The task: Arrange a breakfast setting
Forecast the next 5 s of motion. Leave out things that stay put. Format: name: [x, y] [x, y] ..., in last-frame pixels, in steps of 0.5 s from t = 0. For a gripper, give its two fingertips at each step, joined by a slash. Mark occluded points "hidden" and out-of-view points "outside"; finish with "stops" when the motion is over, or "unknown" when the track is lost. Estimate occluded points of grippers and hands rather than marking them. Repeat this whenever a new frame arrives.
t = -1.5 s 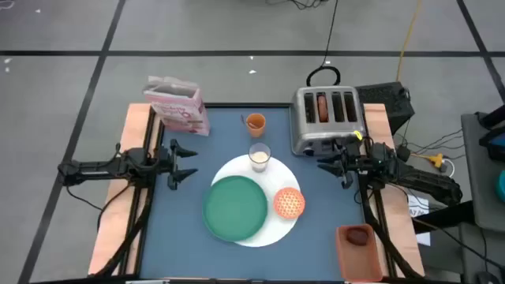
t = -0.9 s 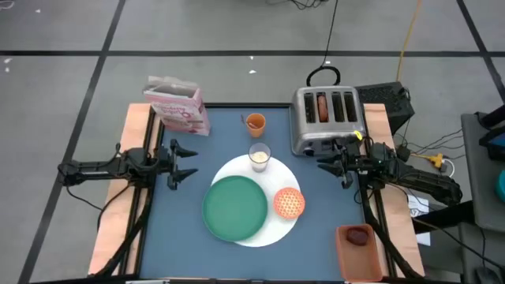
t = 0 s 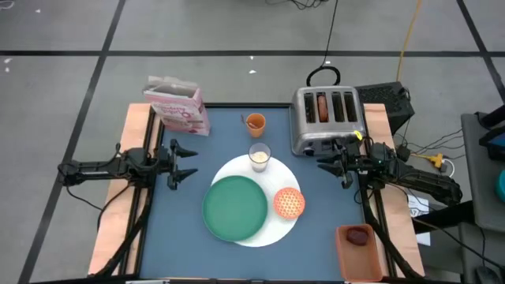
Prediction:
robot's left gripper: [198, 155]/[198, 170] [198, 155]/[198, 170] [190, 145]/[189, 163] [174, 128]/[177, 145] [172, 106]/[182, 119] [174, 90]/[187, 105] [180, 88]/[191, 104] [180, 94]/[190, 109] [185, 98]/[191, 111] [187, 102]/[190, 108] [189, 105]/[189, 105]

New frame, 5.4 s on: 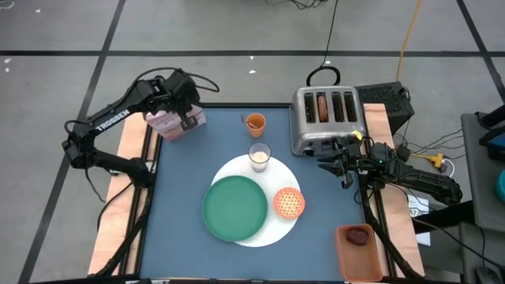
pink cereal box: [173, 107] [176, 103] [181, 108] [186, 114] [190, 121] [193, 126] [194, 130] stops
robot's left gripper: [189, 105]/[189, 105] [190, 99]/[190, 99] [193, 102]/[193, 102] [197, 111]/[197, 111] [200, 118]/[200, 118] [202, 124]/[202, 124] [203, 130]/[203, 130] stops
robot's right gripper: [317, 166]/[316, 162] [317, 162]/[316, 151] [321, 157]/[319, 145] [329, 154]/[326, 140] [310, 150]/[309, 135] [289, 143]/[289, 127] [261, 137]/[262, 121] [237, 141]/[236, 126] [224, 146]/[222, 131] [222, 149]/[220, 135] [221, 145]/[220, 138]

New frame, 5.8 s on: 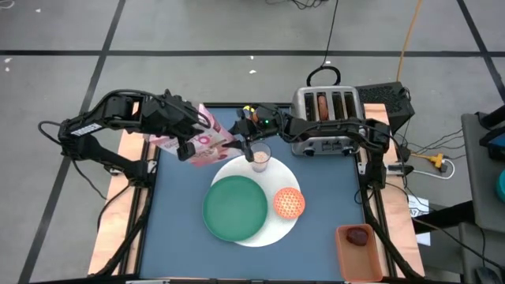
pink cereal box: [196, 134] [196, 134] [196, 134] [196, 135] [196, 135] [196, 134] [198, 123] [203, 107] [211, 96] [220, 87] [224, 83]
robot's left gripper: [203, 129]/[203, 130] [203, 129]/[203, 130] [204, 128]/[205, 132] [203, 124]/[207, 132] [198, 112]/[202, 123] [174, 103]/[178, 115] [159, 106]/[163, 118] [154, 107]/[158, 119] [164, 122]/[170, 133] [180, 139]/[186, 148] [182, 138]/[190, 145]
robot's right gripper: [221, 145]/[220, 138] [221, 145]/[220, 138] [221, 146]/[220, 138] [221, 145]/[220, 138] [221, 144]/[220, 137] [222, 142]/[221, 135] [224, 134]/[223, 126] [232, 119]/[232, 111] [248, 106]/[248, 97] [261, 102]/[261, 92] [261, 103]/[260, 93]

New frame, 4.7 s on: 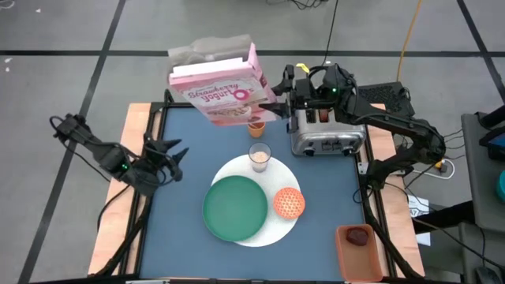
robot's left gripper: [182, 140]/[189, 148] [183, 139]/[191, 147] [182, 131]/[196, 145] [192, 133]/[206, 149] [211, 139]/[219, 159] [213, 125]/[219, 144] [215, 119]/[219, 138] [224, 121]/[228, 140] [226, 117]/[229, 136] [238, 112]/[241, 131] [239, 113]/[242, 133]

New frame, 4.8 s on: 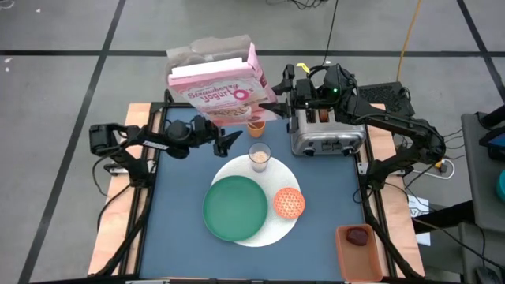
pink cereal box: [223, 83] [224, 85] [225, 87] [226, 89] [226, 89] [226, 90] [225, 91] [225, 91] [227, 92] [228, 93] [232, 104]
robot's right gripper: [261, 102]/[261, 92] [261, 104]/[261, 94] [266, 104]/[265, 94] [263, 107]/[263, 98] [263, 107]/[262, 98] [263, 107]/[262, 98] [263, 108]/[262, 98] [263, 108]/[262, 98] [263, 108]/[262, 98] [270, 113]/[268, 94] [303, 121]/[302, 103]

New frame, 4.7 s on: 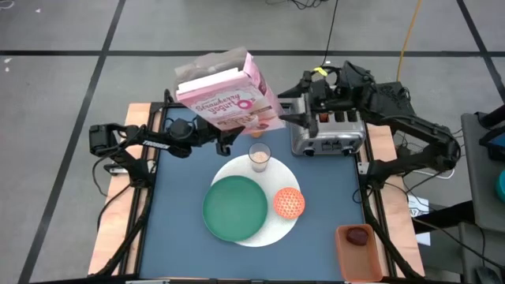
pink cereal box: [229, 94] [235, 110] [240, 126] [246, 143] [246, 164] [247, 179] [248, 190] [246, 200] [243, 204] [243, 205] [249, 198]
robot's left gripper: [242, 113]/[244, 127] [241, 118]/[242, 132] [233, 137]/[231, 151] [228, 159]/[226, 173] [221, 183]/[219, 197] [219, 190]/[219, 204] [216, 198]/[218, 211] [213, 207]/[215, 219] [212, 213]/[214, 224] [213, 213]/[215, 224] [218, 205]/[219, 218]
robot's right gripper: [282, 116]/[281, 97] [312, 127]/[310, 109] [313, 142]/[311, 127] [314, 149]/[312, 134] [314, 152]/[313, 137] [314, 152]/[313, 137] [314, 152]/[313, 137] [314, 152]/[313, 137] [314, 152]/[313, 137] [314, 152]/[313, 137] [309, 150]/[307, 138]

